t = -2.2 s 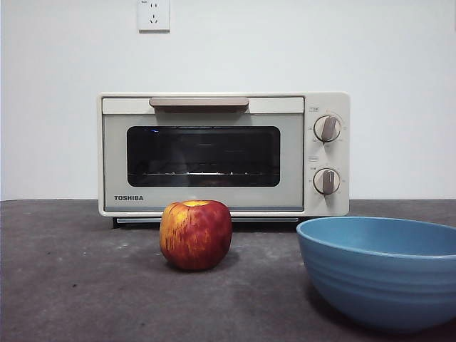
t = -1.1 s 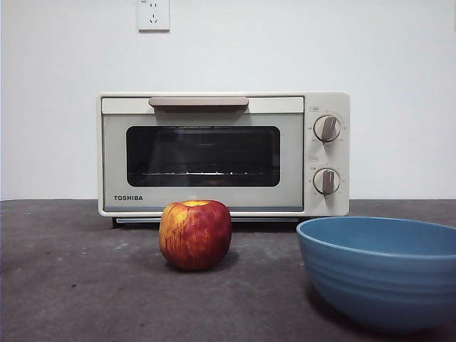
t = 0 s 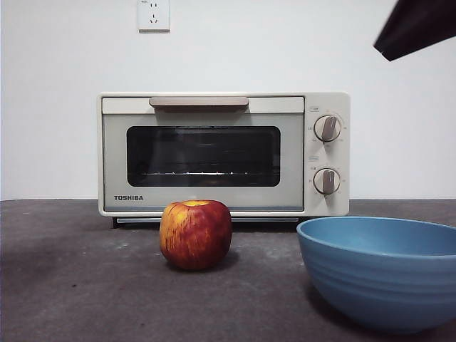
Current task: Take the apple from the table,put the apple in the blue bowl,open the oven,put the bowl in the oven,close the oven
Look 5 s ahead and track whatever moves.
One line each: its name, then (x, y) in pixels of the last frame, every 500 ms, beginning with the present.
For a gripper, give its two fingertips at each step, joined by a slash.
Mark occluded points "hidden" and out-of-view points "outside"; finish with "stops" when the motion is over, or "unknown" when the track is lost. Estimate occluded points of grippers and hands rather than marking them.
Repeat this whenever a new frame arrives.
red and yellow apple: (195, 235) (195, 235) (195, 235) (195, 235) (202, 218) (241, 131) (348, 150) (382, 236) (394, 258) stops
left gripper: outside outside outside outside outside outside outside outside (63, 56)/(68, 50) (102, 71)/(107, 66) (168, 96)/(173, 92)
right gripper: (375, 47)/(388, 59) (294, 55)/(346, 96) (180, 161)/(242, 178) (160, 217)/(224, 216) (167, 227)/(233, 213) (205, 136)/(275, 133) (307, 162)/(387, 145) (332, 244)/(423, 224) (390, 190)/(447, 175) (437, 145)/(455, 132) (455, 153)/(455, 139)

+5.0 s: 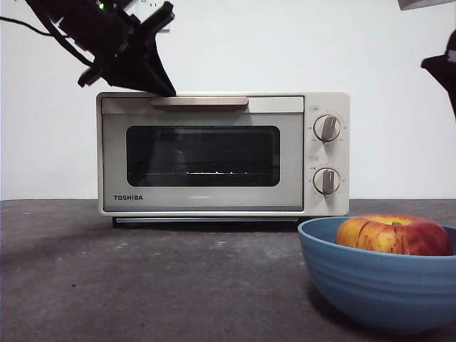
red and yellow apple: (394, 258) (394, 258) (394, 258) (394, 258) (394, 258) (394, 259) (356, 212) (278, 134) (247, 143) (238, 146) (234, 149)
blue bowl: (390, 273) (390, 273) (390, 273) (390, 273) (390, 273) (389, 274) (352, 226) (276, 146) (246, 152) (237, 153) (233, 157)
oven door with glass window: (203, 154) (201, 154) (194, 186) (190, 225) stops
left gripper: (170, 97)/(175, 93) (203, 104)/(208, 101) (185, 151)/(191, 147) (131, 23)/(138, 18) (48, 64)/(56, 58) (24, 71)/(33, 64) (25, 71)/(34, 64) (26, 70)/(35, 63) (26, 70)/(35, 63) (28, 69)/(37, 62) (31, 68)/(38, 61)
right gripper: (455, 153)/(455, 139) (455, 153)/(455, 139) (455, 155)/(455, 142) (453, 177)/(455, 173) (428, 214)/(455, 216) (431, 243)/(455, 248) (402, 208)/(416, 212) (323, 137)/(332, 139) (286, 147)/(290, 149) (275, 144)/(279, 151) (268, 139)/(276, 152)

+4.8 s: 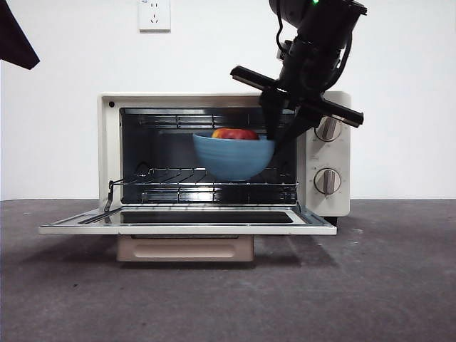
oven door with glass window: (190, 225) (190, 225) (190, 225) (190, 225) (190, 225) (190, 225) (192, 215) (198, 172) (204, 154) stops
left gripper: (31, 68)/(38, 61) (31, 68)/(39, 61) (36, 67)/(44, 60) (44, 109)/(50, 103) (41, 178)/(46, 173) (57, 229)/(61, 224) (77, 242)/(82, 238) (98, 195)/(101, 190) (106, 162)/(109, 157) (85, 109)/(87, 104) (40, 44)/(45, 37)
right gripper: (271, 140)/(275, 152) (264, 136)/(277, 151) (267, 109)/(285, 117) (280, 70)/(299, 76) outside (406, 33)/(428, 41) (420, 23)/(441, 33) (420, 23)/(441, 33) (420, 23)/(441, 33) (405, 3)/(409, 8) (335, 37)/(341, 45)

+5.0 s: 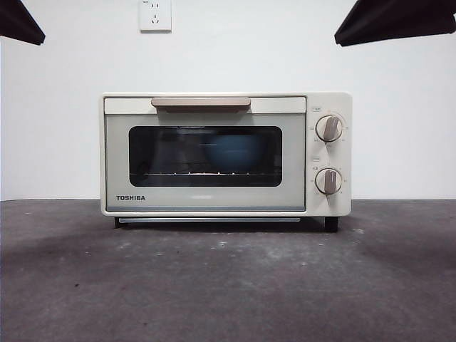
right gripper: (336, 37)/(341, 45) (333, 32)/(339, 40) (333, 31)/(338, 38) (333, 31)/(338, 38) (333, 31)/(338, 38) (333, 31)/(338, 38) (333, 30)/(338, 38) (333, 30)/(338, 38) (333, 30)/(338, 38) (406, 0)/(413, 3) outside

